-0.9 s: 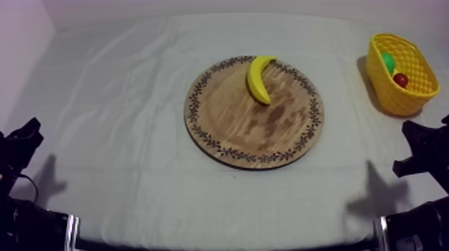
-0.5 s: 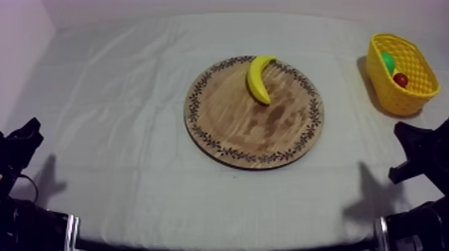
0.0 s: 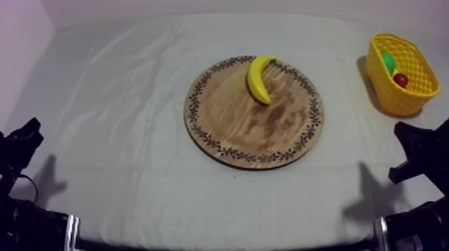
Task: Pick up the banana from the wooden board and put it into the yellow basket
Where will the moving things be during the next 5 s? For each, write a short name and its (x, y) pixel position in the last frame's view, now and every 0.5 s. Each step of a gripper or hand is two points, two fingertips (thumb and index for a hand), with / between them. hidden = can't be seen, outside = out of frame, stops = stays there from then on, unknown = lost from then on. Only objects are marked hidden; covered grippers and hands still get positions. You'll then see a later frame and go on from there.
yellow banana: (257, 79) (257, 79) (257, 79) (257, 79) (257, 79) (257, 79) (257, 79) (257, 79) (257, 79) (260, 80) (294, 67)
robot's right gripper: (403, 133)/(403, 133) (390, 137)/(390, 136) (393, 77)/(393, 77) outside (272, 1)/(274, 1) (265, 27)/(293, 19) (264, 31)/(308, 20) (255, 54)/(296, 41) (244, 84)/(282, 69) (250, 84)/(275, 74) (254, 79)/(270, 73)

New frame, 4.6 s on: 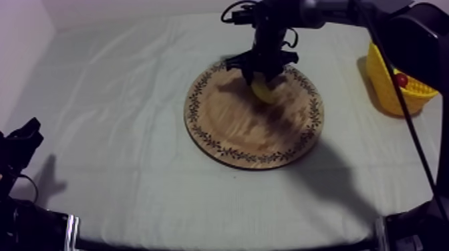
yellow banana: (260, 80) (303, 64) (345, 48) (387, 40) (414, 61) (404, 71) (399, 74) stops
human hand: outside outside outside outside outside outside outside outside outside (436, 28)/(440, 36) (412, 48)/(417, 55)
robot's right gripper: (253, 84)/(273, 76) (257, 72)/(273, 66) (308, 38)/(326, 32) (380, 38)/(397, 37) (407, 58)/(423, 59) (396, 64)/(421, 66) (407, 62)/(409, 62) (394, 56)/(394, 56) (418, 87)/(418, 87) (414, 130)/(414, 129) (414, 131)/(414, 131)

